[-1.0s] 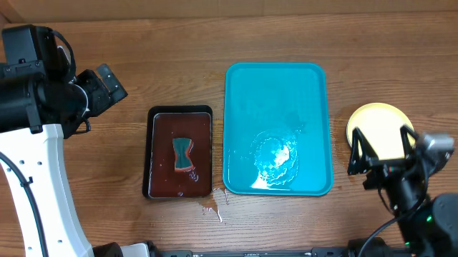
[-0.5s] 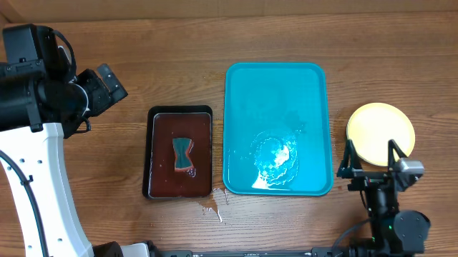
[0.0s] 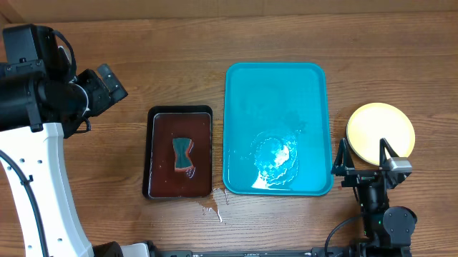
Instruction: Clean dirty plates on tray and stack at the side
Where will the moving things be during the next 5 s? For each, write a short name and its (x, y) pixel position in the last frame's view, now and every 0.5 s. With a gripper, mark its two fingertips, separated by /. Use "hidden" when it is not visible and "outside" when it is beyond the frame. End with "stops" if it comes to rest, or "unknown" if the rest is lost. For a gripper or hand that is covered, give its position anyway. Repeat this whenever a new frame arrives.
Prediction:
robot's left gripper: (85, 116)/(120, 89) (85, 116)/(120, 89) (96, 104)/(136, 83) (91, 105)/(142, 99) (108, 146)/(151, 144) (128, 150)/(165, 148) (131, 153)/(166, 150) stops

